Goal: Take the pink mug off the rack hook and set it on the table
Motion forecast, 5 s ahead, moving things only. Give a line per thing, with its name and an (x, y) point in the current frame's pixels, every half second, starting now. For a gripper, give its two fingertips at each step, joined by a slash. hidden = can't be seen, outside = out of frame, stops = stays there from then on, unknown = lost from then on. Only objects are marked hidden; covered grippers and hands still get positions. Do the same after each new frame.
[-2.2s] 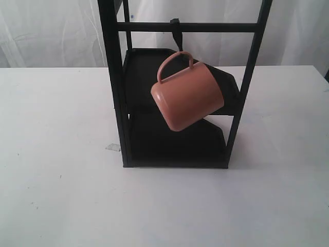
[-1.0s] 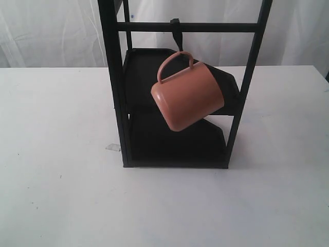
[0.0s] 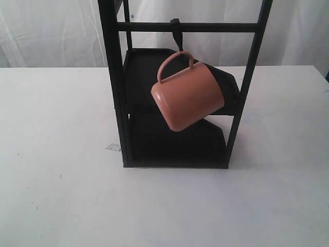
pink mug: (187, 95) (187, 95) (187, 95) (187, 95) (185, 95) (183, 95) (180, 96) (179, 96) (178, 96) (180, 95) (187, 92)
black shelf rack with hook: (180, 85) (180, 85) (180, 85) (180, 85) (180, 85) (180, 85) (180, 85) (180, 85) (180, 85) (182, 85) (188, 84)
robot's right gripper: outside (287, 146)/(287, 146) (235, 145)/(241, 139) (215, 132)/(239, 109) (206, 115)/(226, 81) (199, 107)/(221, 82) (183, 126)/(202, 101) (185, 124)/(203, 101) (189, 119)/(200, 104) (189, 116)/(195, 109) (190, 113)/(192, 111)

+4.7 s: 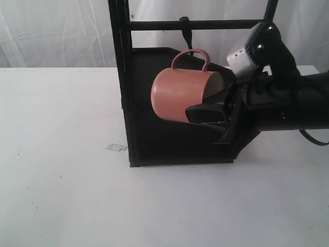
pink mug: (187, 93) (188, 92) (185, 79) (158, 102) (161, 119) (178, 155) (167, 175) (159, 173) (173, 171) (170, 184) (170, 189)
robot's right gripper: (190, 113)/(191, 112) (188, 112)/(190, 110) (186, 103)/(188, 100) (170, 128)/(171, 125) (169, 145)/(170, 142) (187, 170)/(188, 166) (163, 199)/(164, 195) (148, 197)/(149, 194) (158, 180)/(160, 177) (157, 199)/(159, 196) (160, 204)/(161, 202)

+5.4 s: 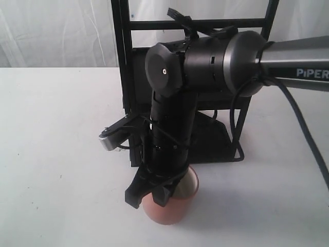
robot's right gripper: (160, 208)/(162, 206) (158, 210)/(160, 207) (157, 214)/(163, 207) (154, 214)/(165, 202) (156, 184)/(166, 172) (205, 154)/(205, 154) outside outside outside stops

